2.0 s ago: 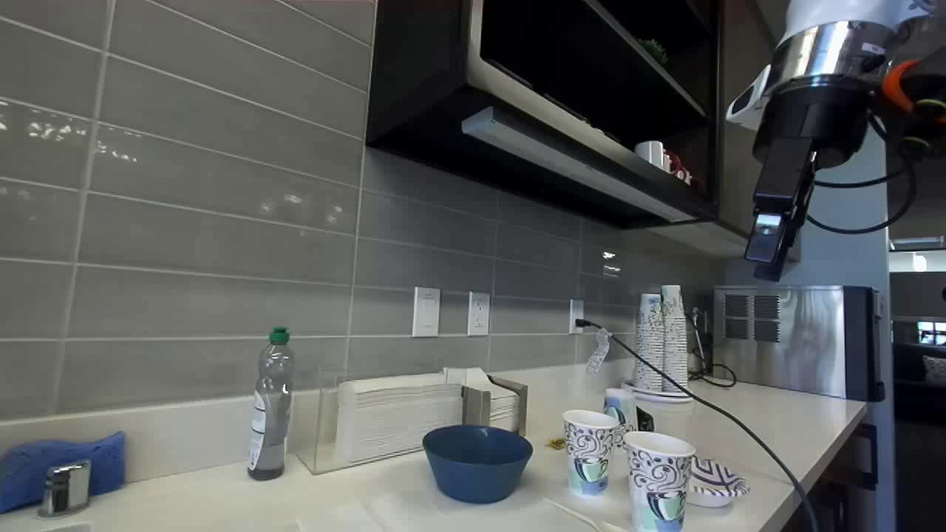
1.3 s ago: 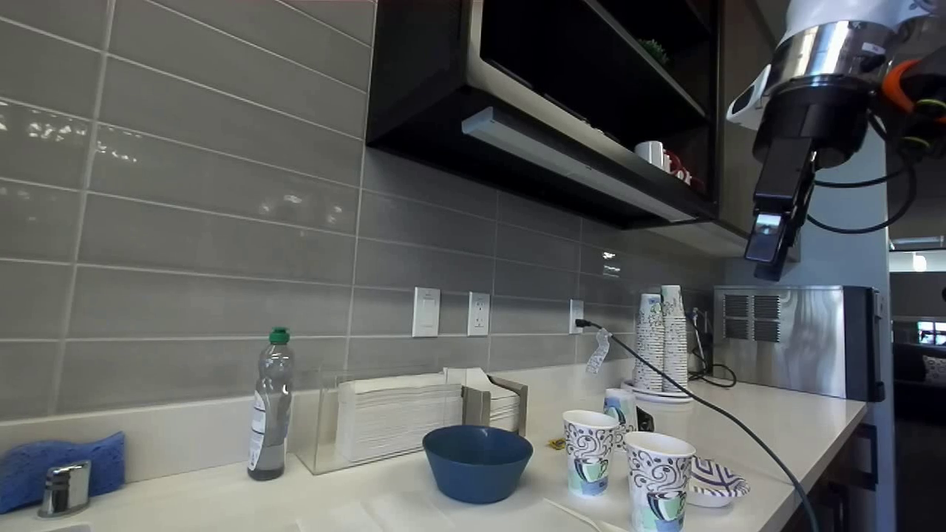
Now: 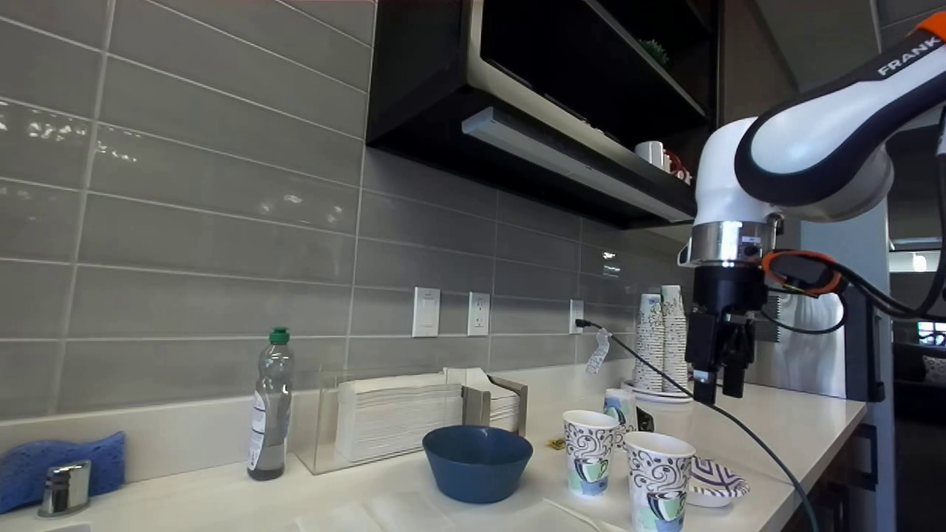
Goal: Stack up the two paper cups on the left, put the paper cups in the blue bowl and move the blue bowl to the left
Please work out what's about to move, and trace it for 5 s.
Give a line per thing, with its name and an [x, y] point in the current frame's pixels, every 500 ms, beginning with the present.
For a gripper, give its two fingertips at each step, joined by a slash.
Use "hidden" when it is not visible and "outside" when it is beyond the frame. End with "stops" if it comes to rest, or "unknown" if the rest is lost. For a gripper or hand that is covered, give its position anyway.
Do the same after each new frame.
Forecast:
patterned paper cup: [659, 485] [659, 485] [659, 485] [662, 484] [664, 482] [662, 480] [662, 470] [674, 413] [637, 369] [600, 367] [594, 369]
gripper: [731, 395]/[704, 402] [710, 427]/[683, 437] [689, 426]/[665, 435] [683, 437]/[671, 442] [679, 440]/[678, 440] [678, 440]/[677, 440] [670, 427]/[669, 427] [686, 370]/[685, 371] [650, 320]/[649, 320] [613, 331]/[613, 332] [607, 334]/[606, 334]

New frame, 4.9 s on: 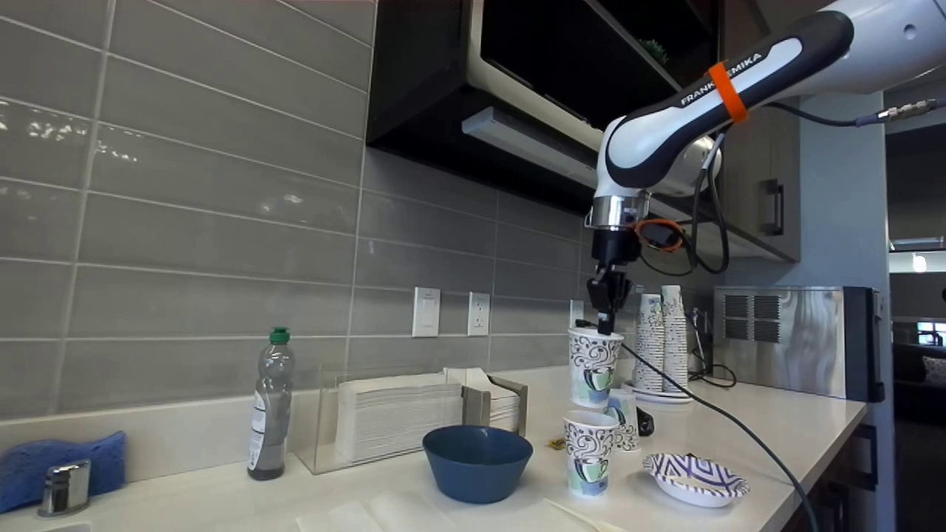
patterned paper cup: [594, 368] [594, 376] [593, 398] [591, 421] [590, 443] [590, 443] [590, 443] [589, 445] [586, 437] [578, 404] [562, 383]
patterned paper cup: [588, 452] [588, 452] [588, 452] [588, 452] [588, 452] [588, 452] [588, 452] [588, 455] [586, 448] [577, 415] [560, 394]
gripper: [607, 334]/[606, 334] [608, 342]/[607, 342] [607, 353]/[606, 353] [609, 358]/[603, 360] [617, 359]/[598, 363] [630, 381]/[603, 384] [620, 408]/[592, 413] [614, 418]/[596, 422] [604, 442]/[601, 442] [598, 410]/[597, 410] [578, 372]/[577, 372]

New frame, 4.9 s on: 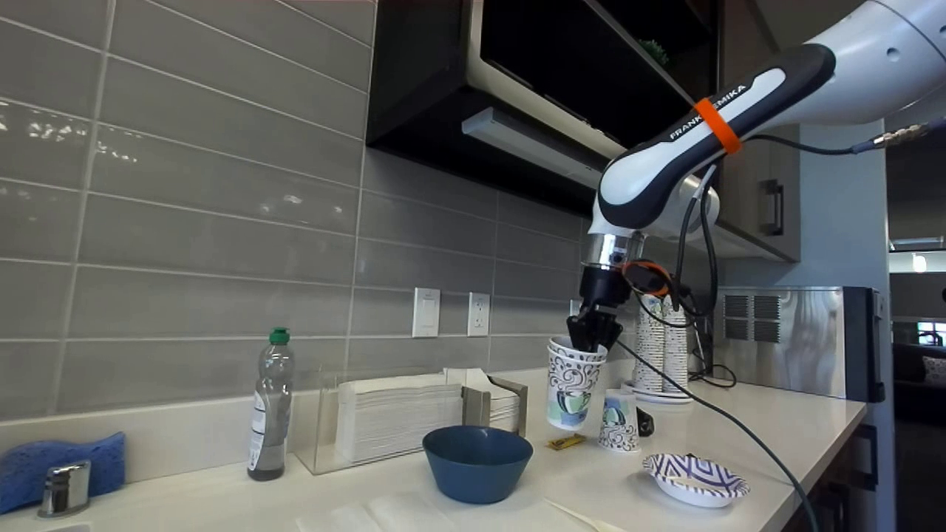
patterned paper cup: [572, 380] [535, 393] [499, 406] [481, 422] [480, 437] stops
patterned paper cup: [571, 390] [533, 404] [496, 417] [480, 433] [479, 448] stops
gripper: [586, 376]/[585, 376] [554, 379]/[553, 379] [512, 401]/[511, 401] [496, 413]/[494, 414] [496, 400]/[476, 402] [533, 357]/[499, 353] [539, 358]/[505, 353] [542, 388]/[503, 383] [538, 405]/[497, 398] [507, 399]/[466, 389] [509, 400]/[468, 391]

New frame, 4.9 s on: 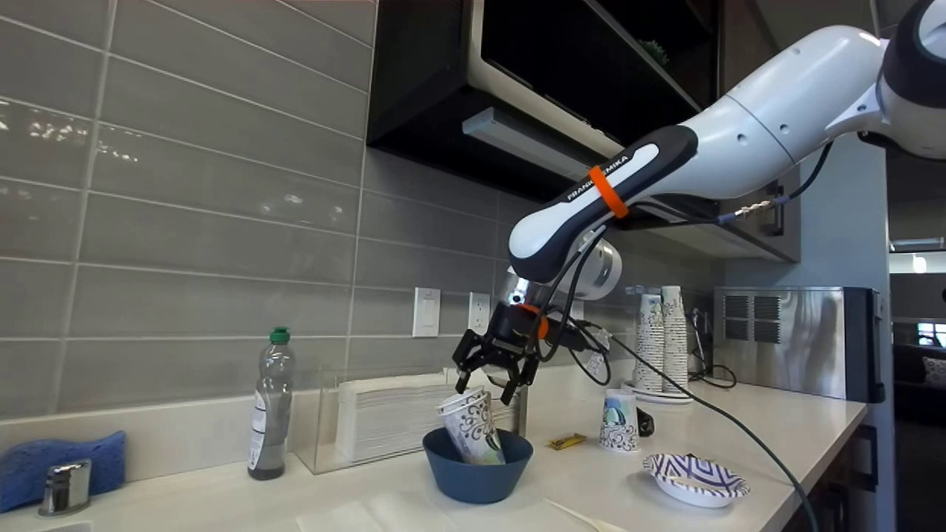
patterned paper cup: [473, 432] [483, 433] [492, 434] [492, 434] [491, 434] [488, 434] [485, 434] [491, 433] [494, 431] [485, 424] [463, 413]
patterned paper cup: [477, 440] [484, 443] [491, 445] [491, 445] [491, 445] [488, 445] [486, 445] [492, 443] [495, 441] [486, 435] [463, 424]
blue bowl: [477, 463] [477, 463] [477, 463] [477, 463] [477, 463] [477, 463] [477, 463] [485, 463] [489, 462] [480, 454] [456, 443]
gripper: [503, 402]/[462, 392] [523, 397]/[481, 390] [536, 386]/[494, 380] [579, 382]/[536, 372] [584, 427]/[538, 412] [580, 458]/[532, 440] [561, 464]/[521, 448] [544, 468]/[529, 462] [536, 464]/[533, 463] [525, 458]/[522, 457] [501, 445]/[499, 444]

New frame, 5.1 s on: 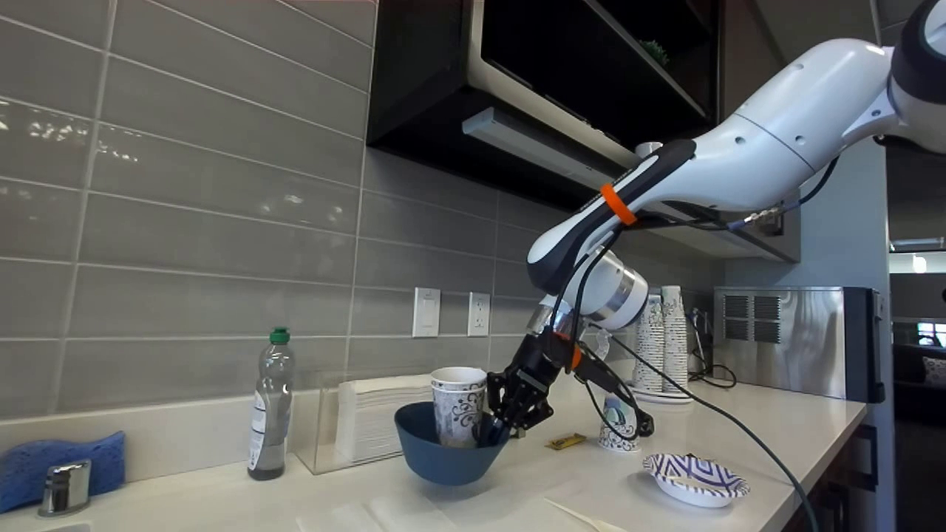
patterned paper cup: [458, 412] [432, 423] [429, 434] [427, 446] [426, 458] [425, 476] stops
patterned paper cup: [458, 423] [432, 435] [429, 446] [428, 457] [427, 470] [425, 488] stops
blue bowl: [451, 442] [425, 464] [422, 477] [421, 489] [420, 502] [420, 519] stops
gripper: [497, 445]/[494, 444] [475, 463]/[472, 462] [472, 479]/[470, 478] [473, 482]/[471, 481] [475, 492]/[473, 492] [484, 503]/[465, 498] [502, 480]/[461, 469] [515, 435]/[472, 424] [514, 385]/[474, 371] [517, 355]/[478, 337] unknown

